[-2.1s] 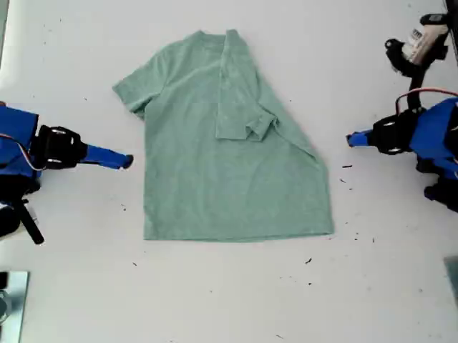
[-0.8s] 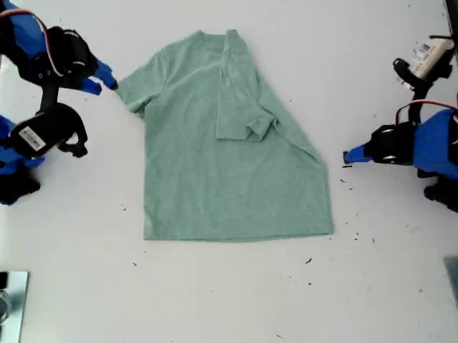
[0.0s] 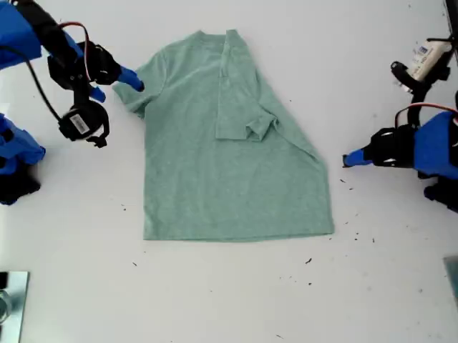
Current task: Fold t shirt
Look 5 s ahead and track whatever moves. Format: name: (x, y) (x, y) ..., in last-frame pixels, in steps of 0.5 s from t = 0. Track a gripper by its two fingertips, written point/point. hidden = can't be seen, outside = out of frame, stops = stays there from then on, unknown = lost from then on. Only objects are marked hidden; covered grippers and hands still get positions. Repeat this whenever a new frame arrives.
green t-shirt: (222, 149) (213, 148) (211, 145) (215, 149) (219, 153) (221, 156) (221, 156) (221, 156) (227, 157) (230, 159) (230, 161)
robot's left gripper: (118, 89)/(143, 84) (125, 87)/(126, 87) (161, 60)/(161, 60) (223, 106)/(231, 106) (179, 55)/(194, 51) (123, 144)/(123, 144) (126, 145)/(126, 145) stops
robot's right gripper: (350, 160)/(348, 160) (350, 163)/(348, 163) (350, 163)/(348, 163) (350, 163)/(348, 163) (350, 164)/(348, 164) (350, 166)/(348, 165) (358, 152)/(329, 156) (331, 175)/(299, 185) (329, 193)/(320, 195) (329, 195)/(328, 196) (318, 192)/(317, 193)

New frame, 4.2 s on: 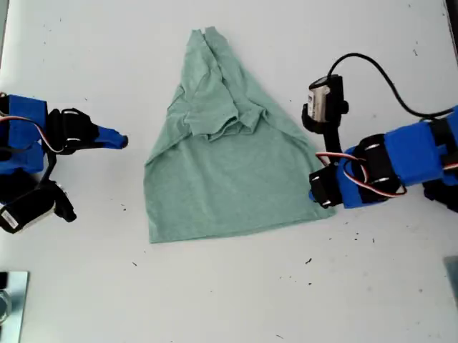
green t-shirt: (230, 158) (230, 160) (230, 162) (229, 164) (228, 164) (227, 164) (227, 164) (227, 164) (227, 164) (226, 164) (207, 172)
robot's left gripper: (127, 145)/(127, 145) (126, 145)/(126, 145) (126, 145)/(126, 145) (126, 145)/(126, 145) (127, 145)/(127, 145) (126, 145)/(126, 145) (123, 156)/(123, 156) (137, 184)/(138, 184) (145, 195)/(167, 197) (157, 232)/(175, 235) (142, 228)/(143, 228)
robot's right gripper: (329, 195)/(328, 195) (336, 193)/(335, 193) (308, 196)/(307, 196) (272, 217)/(271, 218) (276, 217)/(255, 230) (342, 170)/(337, 172) (358, 160)/(357, 160) stops

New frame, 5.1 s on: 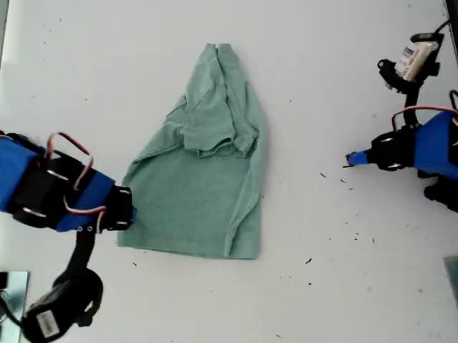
green t-shirt: (203, 174) (209, 174) (216, 174) (217, 174) (217, 174) (217, 174) (217, 174) (217, 174) (217, 174) (216, 177) (217, 199)
robot's left gripper: (130, 224)/(130, 224) (165, 240)/(165, 241) (213, 242)/(219, 246) (194, 245)/(212, 257) (136, 196)/(137, 196) (115, 191)/(115, 191) (156, 220)/(179, 225) (176, 244)/(202, 254) (181, 254)/(206, 263) (190, 273)/(192, 274) (192, 287)/(193, 287)
robot's right gripper: (355, 159)/(353, 160) (355, 159)/(353, 160) (355, 160)/(353, 161) (355, 160)/(353, 161) (355, 160)/(353, 161) (356, 161)/(354, 162) (326, 176)/(301, 186) (287, 212)/(259, 228) (274, 231)/(249, 247) (264, 247)/(256, 252) (268, 259)/(266, 261)

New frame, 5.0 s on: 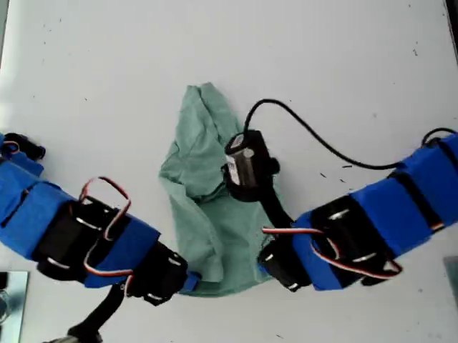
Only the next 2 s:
green t-shirt: (217, 199) (215, 173) (213, 146) (212, 125) (211, 125)
robot's left gripper: (192, 287)/(193, 287) (185, 305)/(185, 305) (188, 130)/(189, 130) (147, 58)/(171, 49) (120, 85)/(137, 78)
robot's right gripper: (268, 259)/(266, 261) (263, 260)/(262, 262) (226, 112)/(224, 113) (240, 54)/(203, 67) (299, 41)/(275, 46)

